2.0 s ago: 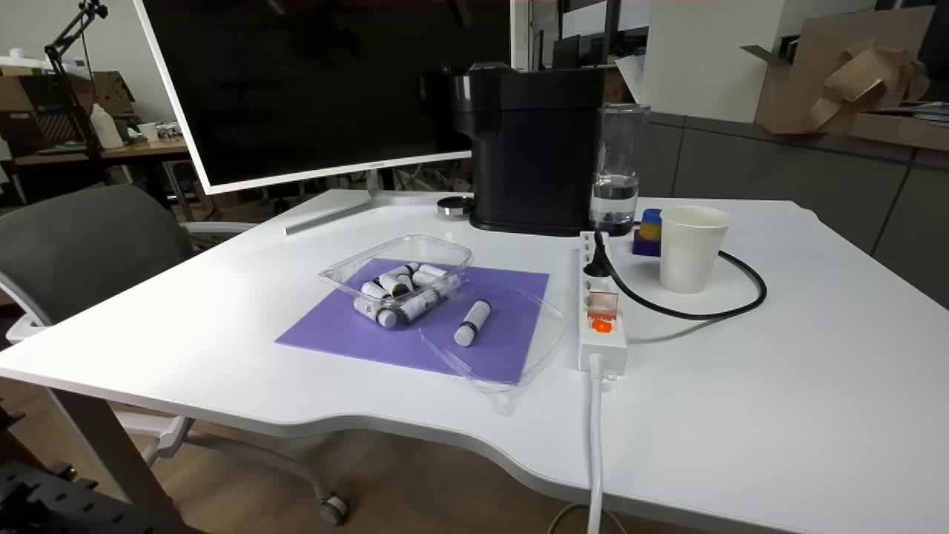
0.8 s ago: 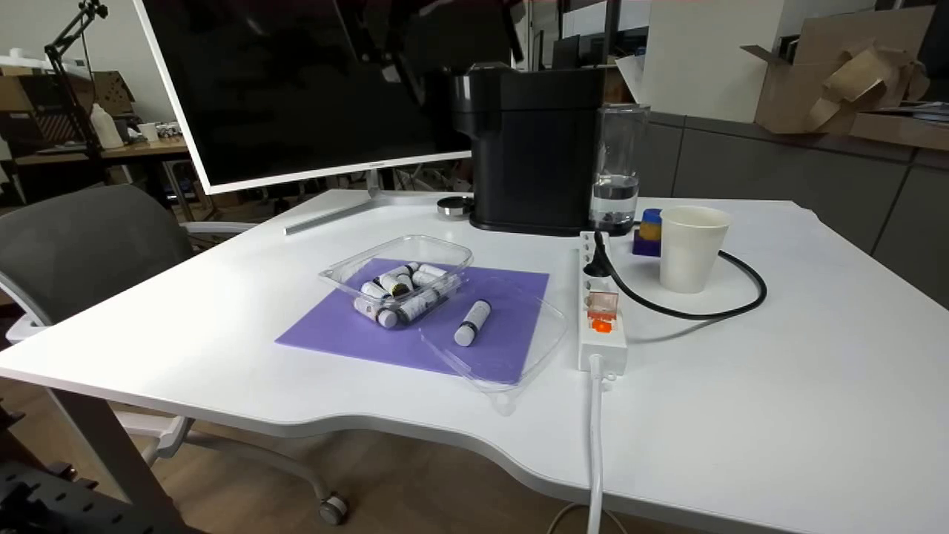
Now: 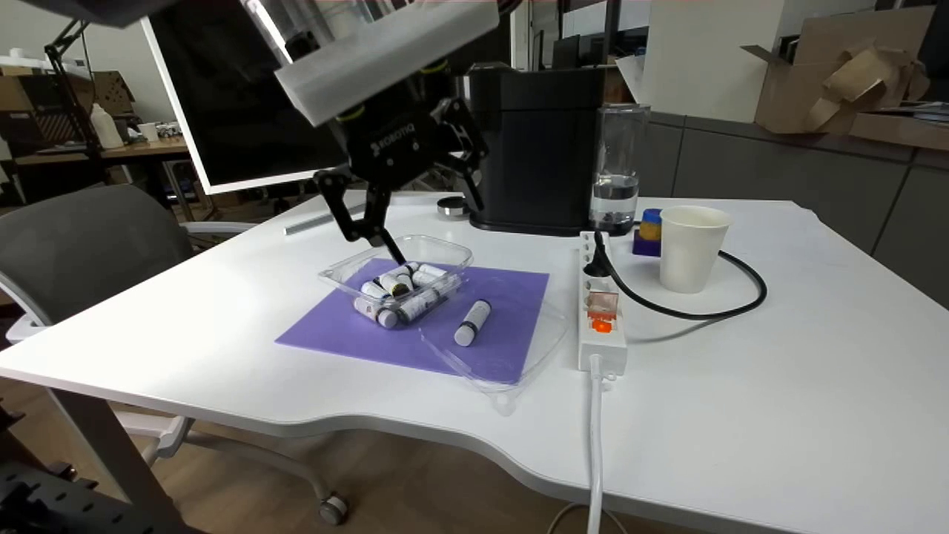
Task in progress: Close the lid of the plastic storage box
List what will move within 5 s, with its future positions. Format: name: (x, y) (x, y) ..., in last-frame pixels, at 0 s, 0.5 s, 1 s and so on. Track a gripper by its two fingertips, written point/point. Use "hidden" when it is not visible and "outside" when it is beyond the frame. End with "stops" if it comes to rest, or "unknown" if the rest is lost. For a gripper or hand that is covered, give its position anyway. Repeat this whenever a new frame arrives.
gripper: (474, 207)/(404, 255) (471, 216)/(403, 265) (451, 225)/(386, 280) (457, 280)/(388, 334) (462, 282)/(400, 330) (465, 287)/(404, 336) (472, 302)/(414, 353) (476, 315)/(422, 367) (483, 304)/(432, 355) (491, 284)/(442, 336) (457, 212)/(418, 266)

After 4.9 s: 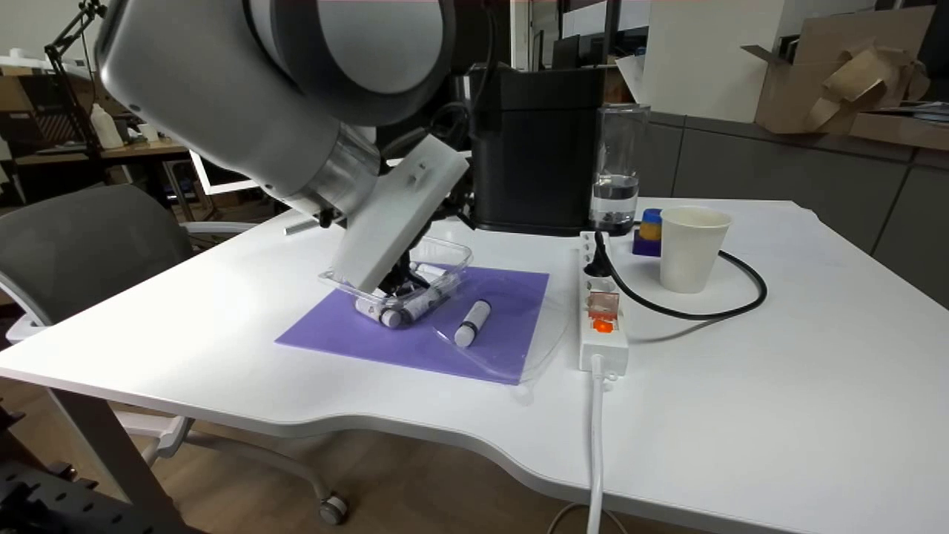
clear hinged plastic lid: (500, 329) (500, 329) (500, 329) (500, 329) (500, 329) (500, 329) (500, 329) (504, 320) (508, 297) (518, 281) (526, 283)
small white tube with black band: (472, 323) (472, 323) (472, 323) (472, 323) (472, 323) (472, 323) (472, 323) (472, 323) (466, 316) (456, 312) (454, 311)
gripper: (466, 229)/(424, 282) (456, 206)/(416, 263) (508, 264)/(451, 321) (511, 313)/(448, 372) (484, 322)/(424, 380) (480, 299)/(429, 357) (497, 303)/(452, 361) (504, 291)/(461, 348) (502, 249)/(462, 306) (497, 207)/(459, 264) (519, 239)/(468, 293)

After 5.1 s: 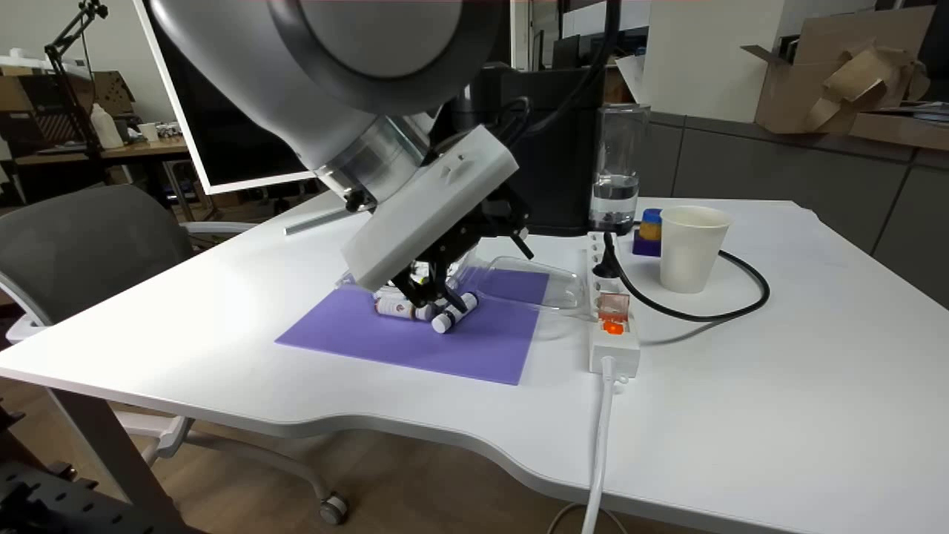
clear hinged plastic lid: (528, 285) (528, 285) (528, 285) (528, 285) (528, 285) (528, 285) (528, 285) (528, 285) (528, 285) (528, 285) (514, 262)
gripper: (521, 255)/(463, 304) (520, 262)/(443, 285) (499, 322)/(417, 318) (511, 263)/(439, 255) (532, 257)/(477, 235) (551, 275)/(504, 248) (552, 269)/(508, 241) (569, 219)/(541, 180) (561, 277)/(551, 230) (527, 325)/(526, 276) (542, 298)/(538, 252)

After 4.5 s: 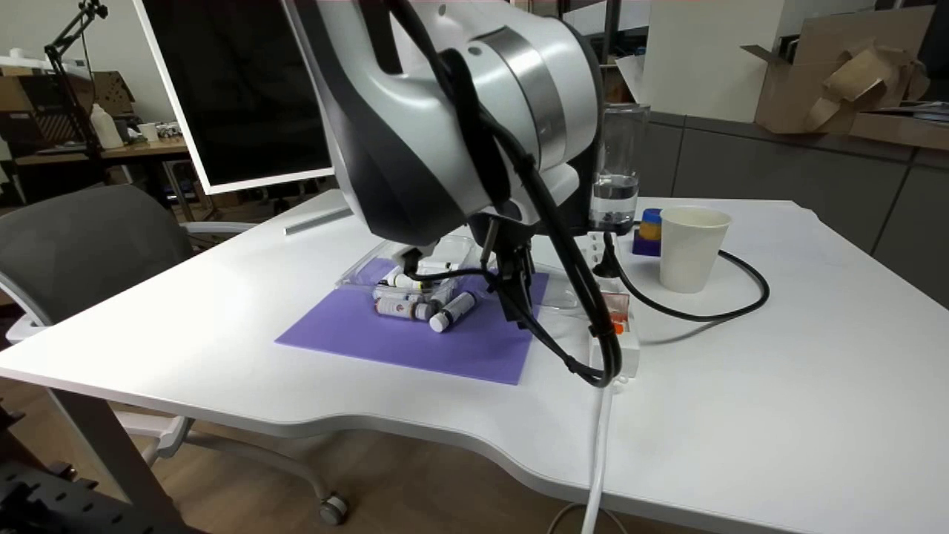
clear hinged plastic lid: (528, 285) (513, 260) (498, 236) (491, 220) (514, 238) (529, 249) stops
gripper: (528, 323)/(527, 274) (542, 297)/(538, 251) (543, 245)/(523, 209) (500, 250)/(463, 222) (492, 294)/(431, 277) (535, 233)/(471, 223) (536, 226)/(480, 207) (555, 210)/(510, 183) (569, 235)/(545, 196) (566, 257)/(554, 214) (555, 261)/(544, 218)

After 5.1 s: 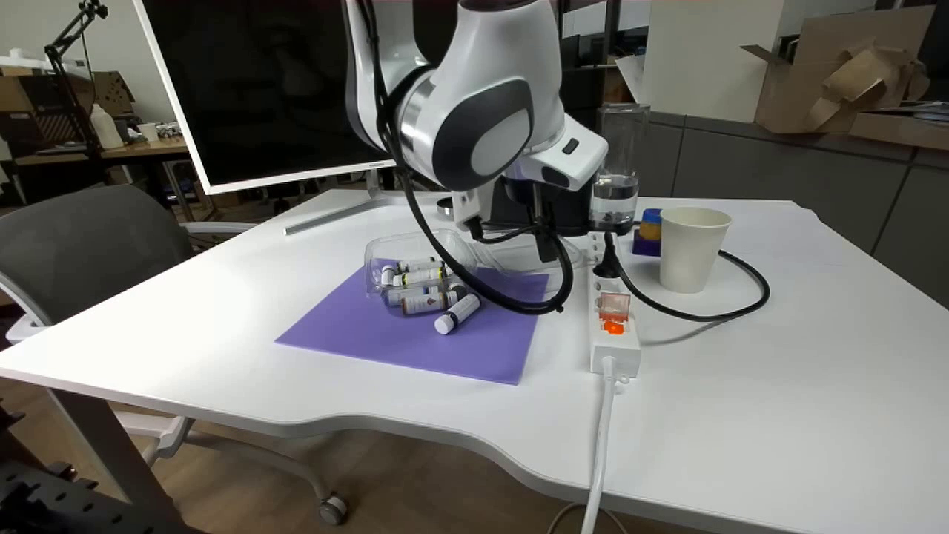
gripper: (552, 259)/(540, 216) (545, 259)/(532, 216) (540, 244)/(523, 201) (553, 269)/(537, 223) (563, 291)/(550, 244) (570, 275)/(549, 230) (562, 288)/(538, 243) (559, 276)/(530, 232) (537, 266)/(499, 224) (546, 243)/(496, 208) (533, 235)/(481, 203)

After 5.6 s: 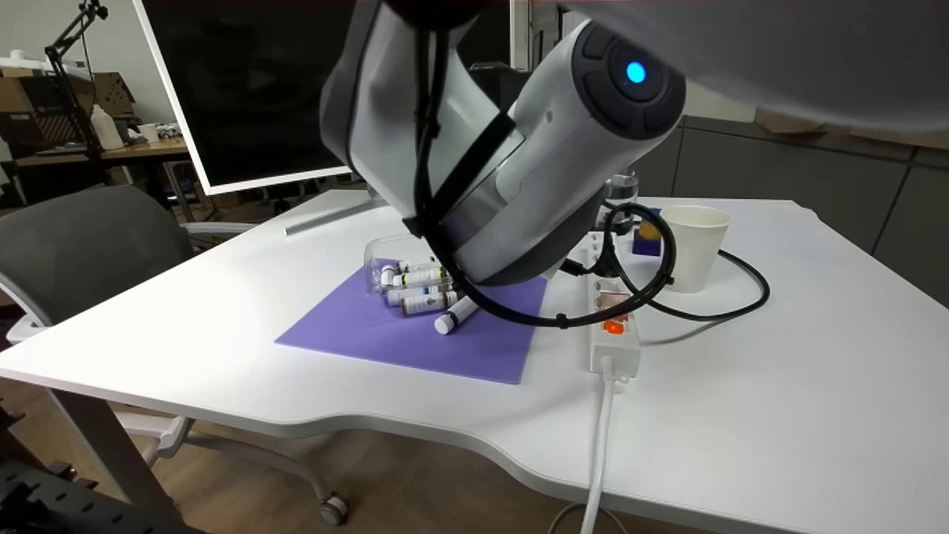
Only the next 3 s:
clear hinged plastic lid: (522, 231) (511, 222) (501, 213) (483, 210) (460, 212) (421, 225) (406, 246)
gripper: (532, 203)/(479, 172) (547, 199)/(495, 165) (487, 206)/(439, 173) (467, 207)/(417, 177) (457, 221)/(406, 195) (427, 225)/(374, 207) (409, 228)/(355, 216)

